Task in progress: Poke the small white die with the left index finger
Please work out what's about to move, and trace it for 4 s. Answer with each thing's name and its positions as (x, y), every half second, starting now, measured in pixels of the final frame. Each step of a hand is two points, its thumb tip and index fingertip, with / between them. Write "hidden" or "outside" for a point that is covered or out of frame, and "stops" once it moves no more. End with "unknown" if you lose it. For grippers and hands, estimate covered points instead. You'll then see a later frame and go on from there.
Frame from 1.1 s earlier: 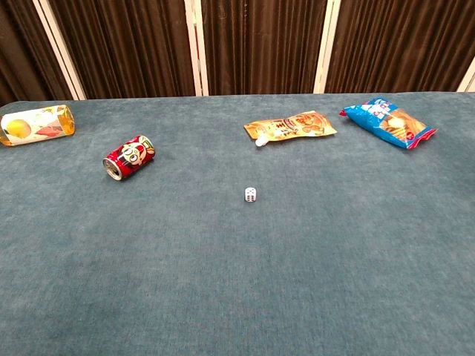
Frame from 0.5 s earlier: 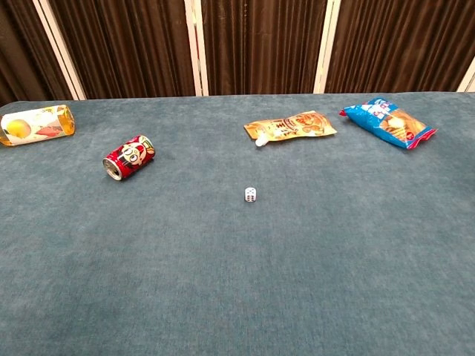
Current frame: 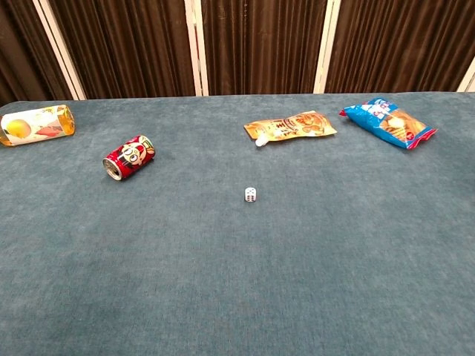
left robot hand: outside (0, 178)/(25, 119) (122, 193)/(155, 152) (192, 211)/(224, 175) (225, 222)/(253, 188) (228, 227)/(254, 194) (226, 244)/(254, 210) (206, 236)/(240, 192) (145, 196)/(187, 122)

